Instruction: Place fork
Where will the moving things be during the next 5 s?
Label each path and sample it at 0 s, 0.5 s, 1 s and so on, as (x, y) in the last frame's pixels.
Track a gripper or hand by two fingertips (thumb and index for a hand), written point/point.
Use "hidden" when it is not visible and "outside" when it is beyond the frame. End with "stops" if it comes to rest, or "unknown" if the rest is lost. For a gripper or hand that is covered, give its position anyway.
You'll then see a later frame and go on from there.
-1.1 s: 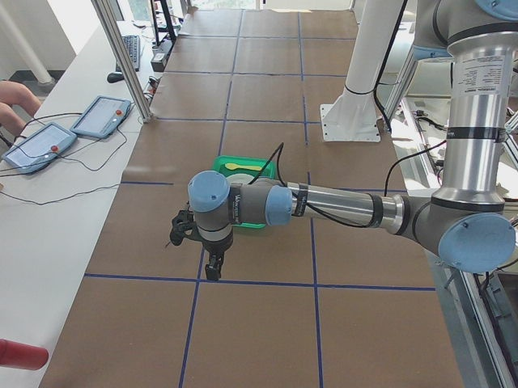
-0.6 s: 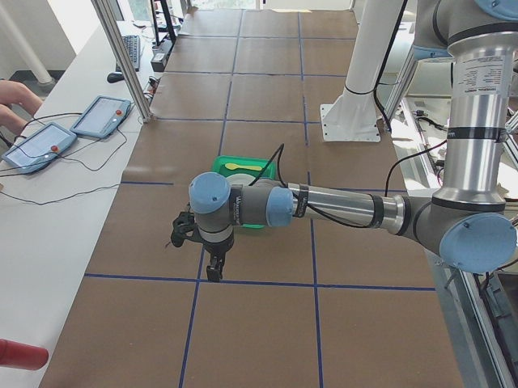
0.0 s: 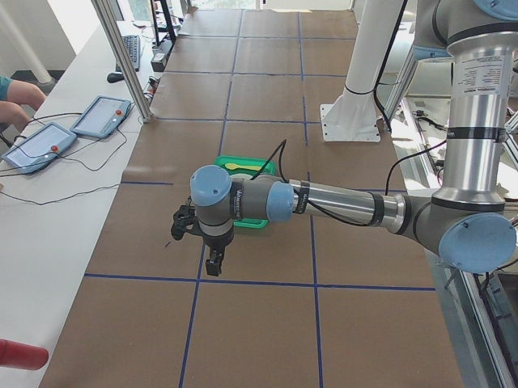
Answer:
human hand on the right: outside outside outside (29, 80)/(37, 84) (34, 74)/(42, 79) (42, 70)/(49, 76) (59, 71)/(65, 76) (75, 71)/(80, 77) (81, 69)/(86, 74) (85, 66)/(90, 71) (88, 64)/(95, 69)
human hand on the left: outside outside outside outside outside (56, 54)/(61, 57) (53, 58)/(57, 63) (50, 62)/(53, 68) (51, 67)/(55, 73) (54, 72)/(57, 78) (55, 75)/(58, 81)
robot's left gripper: (218, 272)/(226, 243) (217, 236)/(226, 212) (229, 207)/(235, 187) (235, 205)/(240, 186) (241, 202)/(246, 184) (243, 205)/(248, 188) (244, 205)/(248, 192) (245, 207)/(248, 195) (246, 206)/(249, 195) (247, 205)/(249, 196) (247, 201)/(248, 197)

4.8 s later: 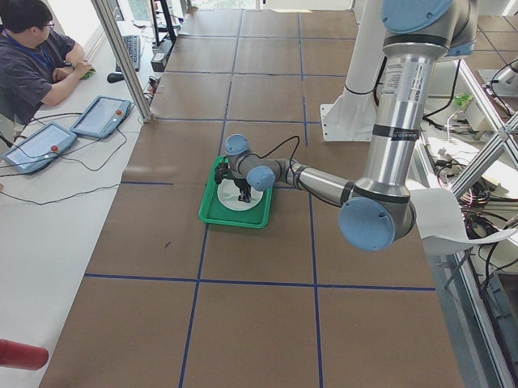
pale plastic fork: (240, 199) (230, 198) (220, 197) (224, 204) (228, 210) (232, 212) (233, 214) (234, 216) (234, 216) (234, 216) hidden
human hand on the right: (87, 64)/(93, 69) (90, 64)/(98, 69) (91, 64)/(102, 69) (89, 63)/(97, 68) (87, 62)/(94, 66) (87, 62)/(94, 66) (87, 63)/(95, 67) (86, 62)/(94, 67) (84, 59)/(91, 63) (81, 55)/(87, 59) (79, 53)/(84, 57)
robot's left gripper: (247, 202)/(248, 197) (242, 200)/(243, 195) (231, 201)/(231, 196) (235, 212)/(236, 207) (238, 215)/(239, 210) (242, 216)/(243, 211) (242, 218)/(244, 209) (239, 220)/(243, 200) (222, 226)/(226, 204) (216, 257)/(225, 232) (233, 287)/(239, 257)

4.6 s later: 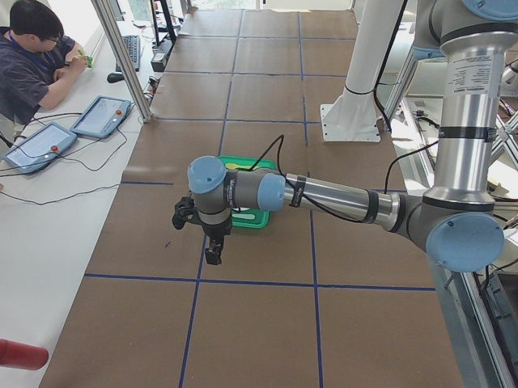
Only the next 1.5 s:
robot's left gripper: (218, 263)/(227, 236) (233, 287)/(239, 257) stops

